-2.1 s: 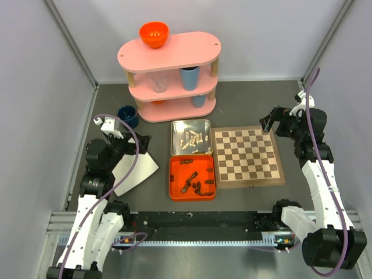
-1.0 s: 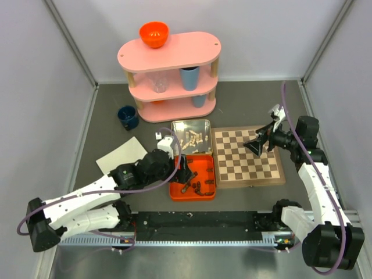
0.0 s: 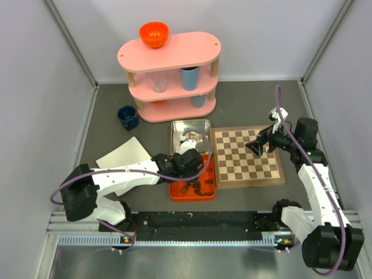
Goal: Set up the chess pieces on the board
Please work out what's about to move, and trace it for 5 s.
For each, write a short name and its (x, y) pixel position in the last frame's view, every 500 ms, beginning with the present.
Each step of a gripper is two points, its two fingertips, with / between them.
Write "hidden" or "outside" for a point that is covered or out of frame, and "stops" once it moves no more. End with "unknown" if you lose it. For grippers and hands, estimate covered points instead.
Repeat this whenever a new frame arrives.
large dark chess piece: (186, 187) (186, 187) (186, 187) (186, 187) (186, 187) (186, 187) (186, 187) (184, 188) (185, 186) (189, 179) (193, 173)
robot's left gripper: (184, 174)/(196, 176) (183, 178)/(193, 180) (183, 179)/(193, 181) (186, 178)/(194, 180) (186, 179)/(192, 181) (186, 179)/(191, 181) (186, 179)/(191, 181) (189, 180)/(189, 180) (187, 177)/(188, 177) (190, 174)/(190, 174) (192, 172)/(193, 172)
robot's right gripper: (246, 143)/(260, 132) (246, 144)/(260, 132) (246, 144)/(260, 132) (246, 144)/(260, 132) (246, 144)/(260, 132) (246, 144)/(260, 132) (246, 144)/(260, 132) (246, 144)/(260, 132) (246, 144)/(260, 132) (246, 144)/(260, 132) (238, 153)/(246, 138)

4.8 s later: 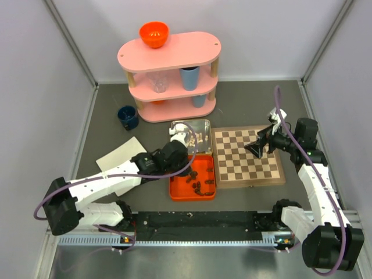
large dark chess piece: (192, 173) (194, 174) (197, 172) (198, 171) (197, 170) (192, 168) (193, 170) (199, 174) (208, 173) (221, 172) (232, 171)
robot's left gripper: (191, 170)/(191, 170) (194, 171)/(194, 171) (195, 168)/(196, 168) (195, 166)/(195, 166) (194, 166)/(194, 166) (190, 163)/(190, 163) (184, 166)/(184, 166) (195, 174)/(195, 174) (206, 171)/(206, 171) (221, 166)/(222, 166) (233, 167)/(233, 167)
robot's right gripper: (245, 146)/(257, 133) (221, 180)/(216, 162) (205, 178)/(201, 161) (201, 178)/(198, 165) (201, 176)/(199, 171) (201, 175)/(200, 173) (202, 180)/(201, 173) (224, 149)/(227, 138) (237, 139)/(242, 129) (238, 138)/(243, 128) (246, 134)/(252, 126)

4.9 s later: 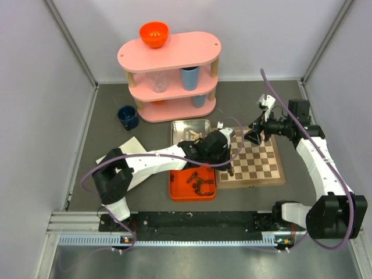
large dark chess piece: (231, 171) (236, 171) (238, 173) stops
robot's left gripper: (230, 168)/(231, 168) (237, 167)/(237, 167) (238, 169)/(238, 169) (240, 170)/(240, 170) (240, 170)/(240, 170) (239, 170)/(241, 171) (236, 169)/(244, 173) (233, 167)/(248, 175) (203, 151)/(221, 162) (146, 139)/(166, 145) (122, 139)/(145, 140)
robot's right gripper: (243, 136)/(249, 127) (248, 133)/(255, 125) (249, 133)/(256, 125) (249, 133)/(257, 125) (250, 133)/(257, 125) (250, 133)/(257, 125) (250, 133)/(258, 125) (250, 133)/(258, 125) (248, 136)/(254, 126) (211, 179)/(205, 161) (194, 176)/(191, 168)

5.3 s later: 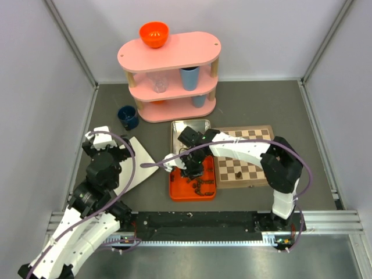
slender dark chess piece: (192, 177) (191, 177) (189, 176) (183, 172) (189, 164) (196, 163) stops
robot's left gripper: (103, 142)/(127, 137) (102, 142)/(125, 137) (100, 142)/(124, 137) (114, 144)/(135, 140) (167, 154)/(178, 155) (182, 158)/(187, 158) (189, 159)/(196, 160) (194, 160)/(198, 160) (195, 160)/(197, 160) stops
robot's right gripper: (190, 179)/(187, 173) (191, 179)/(188, 173) (190, 177)/(189, 175) (183, 173)/(182, 171) (190, 168)/(190, 166) (198, 165)/(198, 163) (198, 164)/(197, 163) (197, 165)/(197, 163) (197, 164)/(197, 163) (197, 164)/(197, 163) (199, 169)/(197, 158)

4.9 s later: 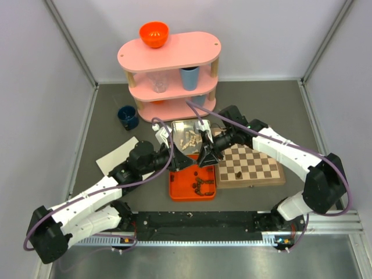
slender dark chess piece: (197, 163) (204, 162) (235, 170) (247, 173) stops
robot's left gripper: (195, 161)/(195, 161) (196, 158)/(196, 158) (239, 168)/(239, 168) (249, 172)/(249, 172) (249, 174)/(249, 174) (249, 172)/(249, 172) (248, 171)/(250, 173) (247, 170)/(251, 173) (246, 166)/(254, 173) (238, 150)/(250, 159) (184, 140)/(201, 147)
robot's right gripper: (198, 166)/(197, 162) (229, 137)/(235, 123) (271, 122)/(286, 120) (271, 122)/(286, 120) (271, 122)/(285, 120) (271, 122)/(285, 120) (271, 122)/(285, 120) (271, 122)/(285, 120) (270, 122)/(285, 120) (267, 125)/(280, 120) (259, 136)/(267, 126)

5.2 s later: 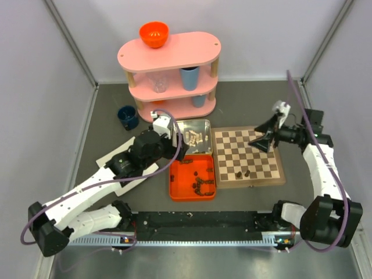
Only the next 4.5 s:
small dark chess piece: (194, 185) (194, 185) (194, 185) (194, 185) (194, 185) (193, 185) (191, 181) (200, 174) (219, 173) (222, 175)
robot's left gripper: (171, 141)/(188, 146) (145, 143)/(165, 148) (127, 141)/(150, 145) (122, 141)/(145, 144) (116, 141)/(139, 142) stops
robot's right gripper: (248, 143)/(253, 130) (205, 174)/(200, 158) (199, 177)/(194, 165) (195, 183)/(191, 177) (193, 186)/(190, 181) (193, 185)/(192, 184) (187, 179)/(186, 179) (202, 166)/(202, 165) (221, 173)/(221, 172) (222, 173)/(221, 172)

